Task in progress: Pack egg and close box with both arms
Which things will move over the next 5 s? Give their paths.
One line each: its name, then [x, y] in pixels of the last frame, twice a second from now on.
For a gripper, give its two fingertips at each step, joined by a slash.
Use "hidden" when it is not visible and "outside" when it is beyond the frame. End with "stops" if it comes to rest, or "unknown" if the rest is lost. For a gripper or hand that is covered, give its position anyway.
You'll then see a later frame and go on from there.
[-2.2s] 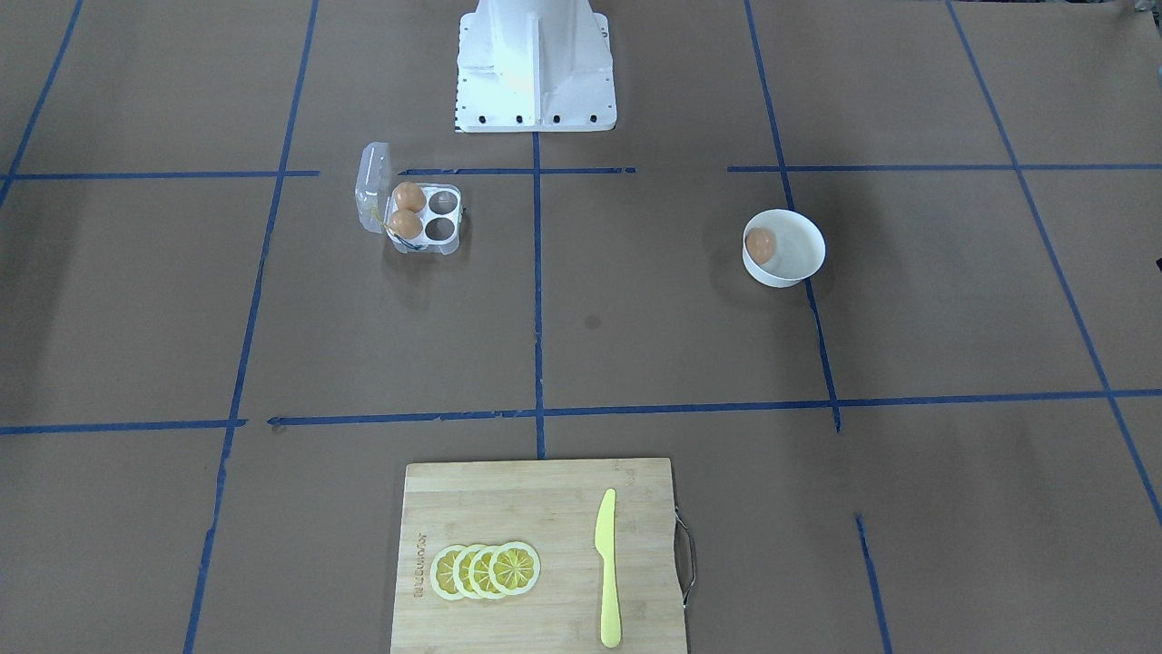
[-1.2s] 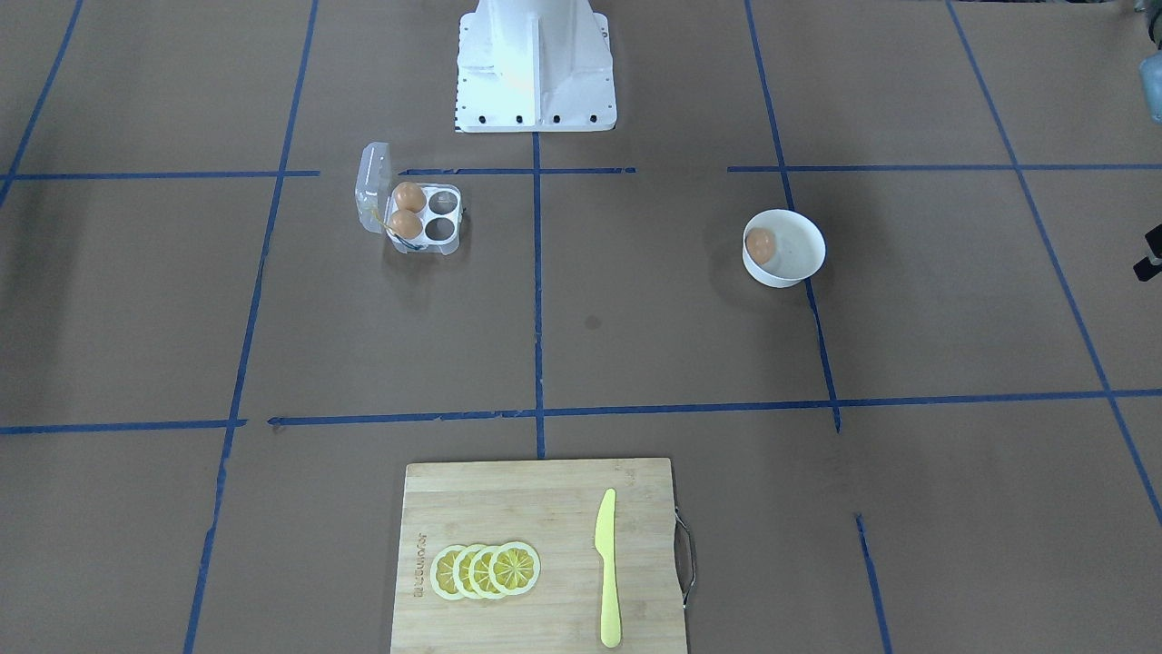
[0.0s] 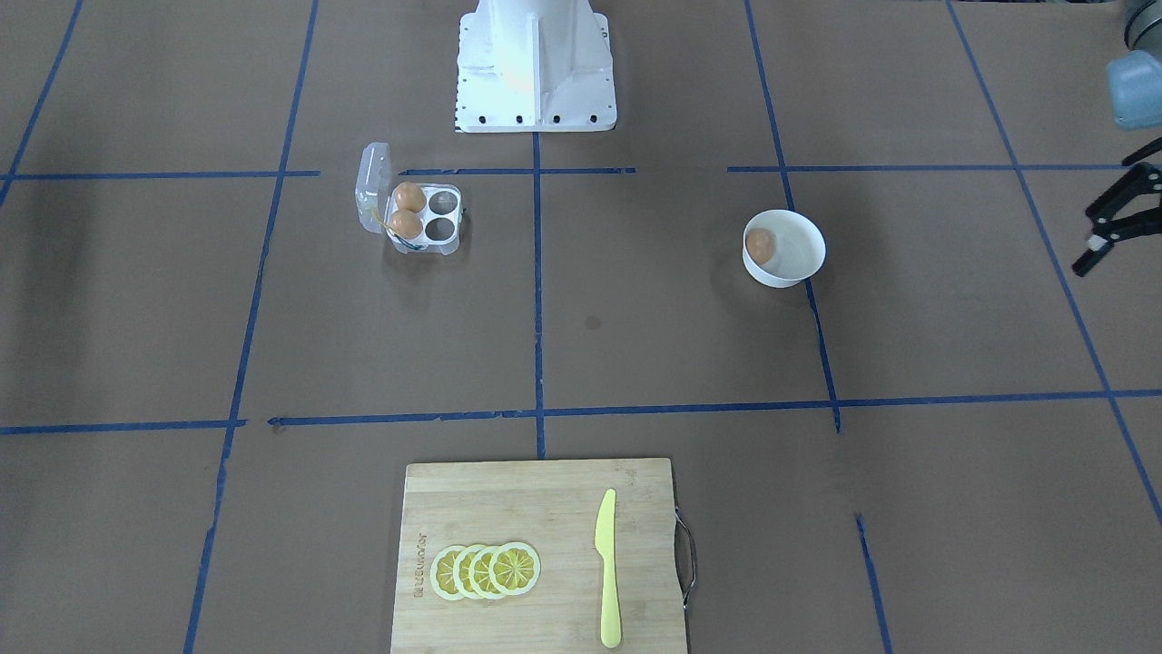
brown egg: [761, 243] [761, 243] [761, 243] [761, 243] [761, 243] [761, 243] [764, 244] [767, 245] [775, 250] [733, 252] [653, 251]
robot's left gripper: outside/[1094, 280] [949, 289]/[889, 238] [849, 258]/[792, 229] [810, 250]/[767, 241] [800, 254]/[758, 246] [788, 251]/[747, 243] [785, 257]/[745, 249] [780, 259]/[746, 253] [778, 260]/[749, 253] [780, 284]/[748, 270] [688, 294]/[659, 272]

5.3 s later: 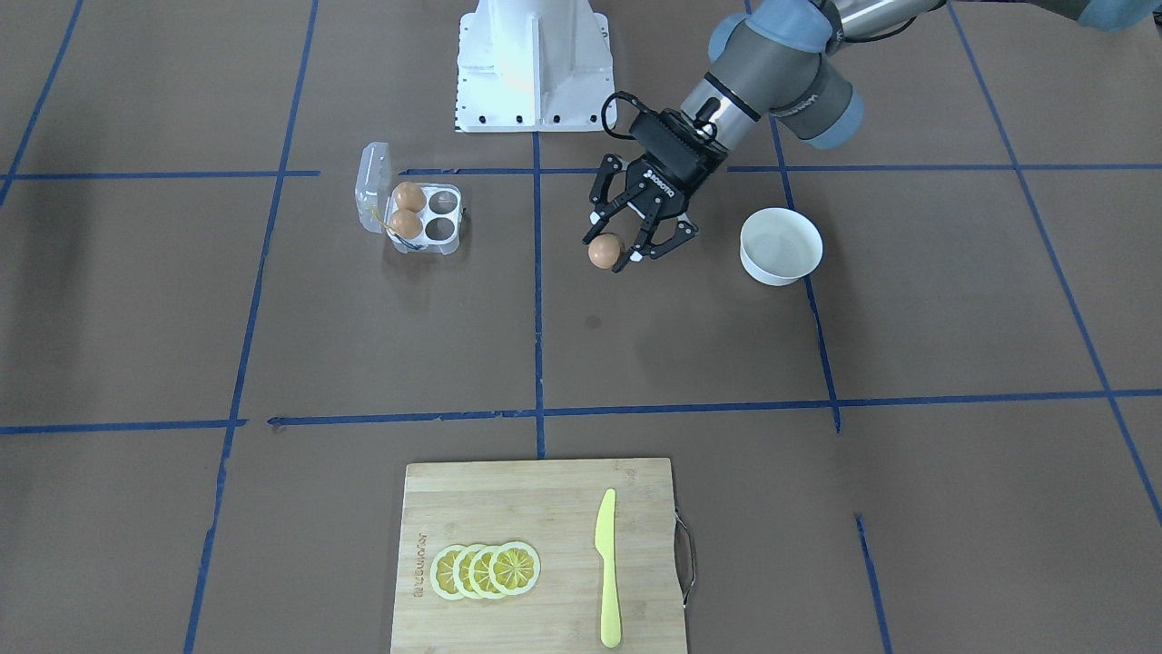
brown egg: [605, 251] [540, 237] [475, 223] [430, 214] [434, 220] [438, 226] stops
robot's left gripper: [616, 275]/[589, 250] [536, 246]/[518, 220] [449, 235]/[435, 210] [418, 228]/[406, 204] [415, 227]/[404, 202] [416, 226]/[404, 198] [418, 226]/[403, 192] [423, 230]/[401, 183] [488, 273]/[456, 220] [655, 338]/[598, 286] [984, 392]/[895, 344]

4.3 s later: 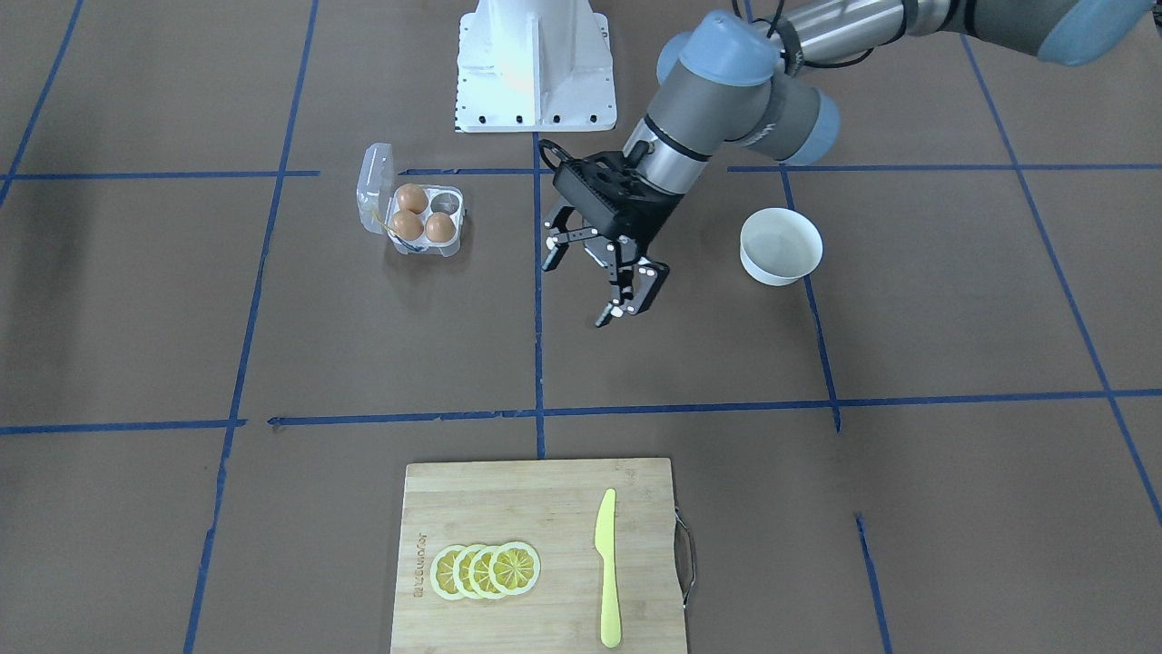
robot's left gripper: [582, 322]/[536, 269] [886, 380]/[805, 331] outside/[1084, 348] outside outside outside outside stops
robot's right gripper: outside outside outside outside [2, 271]/outside [196, 274]/[153, 274] [331, 247]/[326, 247] [398, 224]/[391, 225] [413, 220]/[404, 221] [432, 189]/[423, 189] [353, 175]/[345, 174]

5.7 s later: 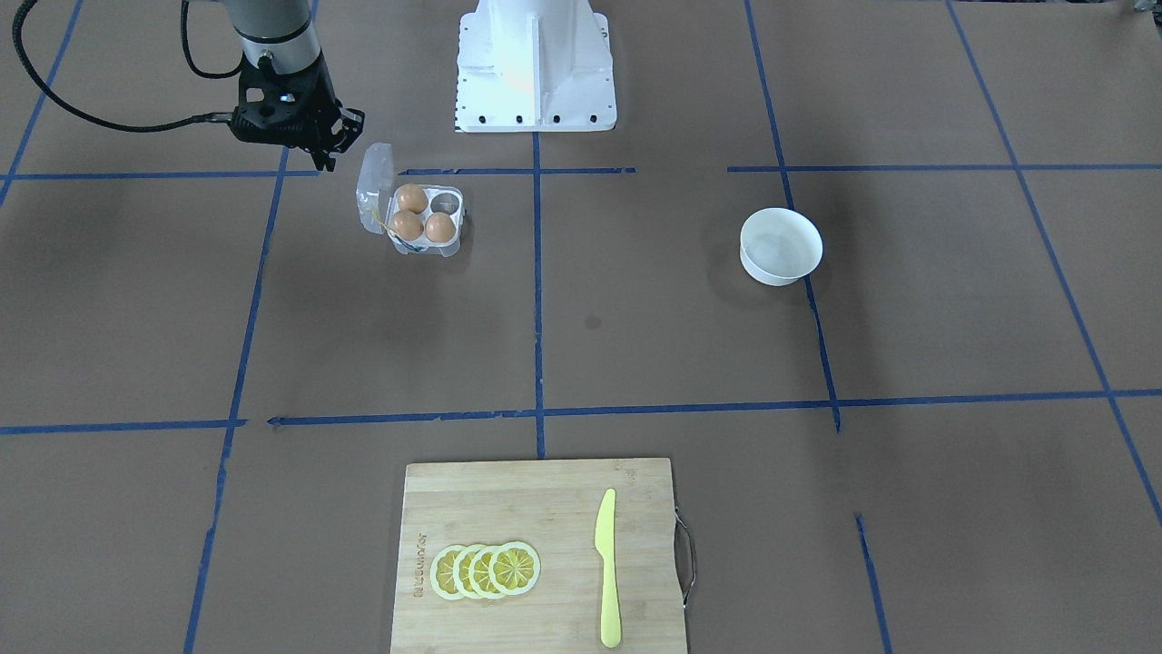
robot's right gripper: [336, 166]/[328, 165] [376, 162]/[369, 161] [384, 166]/[381, 166] [351, 174]/[349, 174] [225, 193]/[222, 193] outside outside outside outside stops

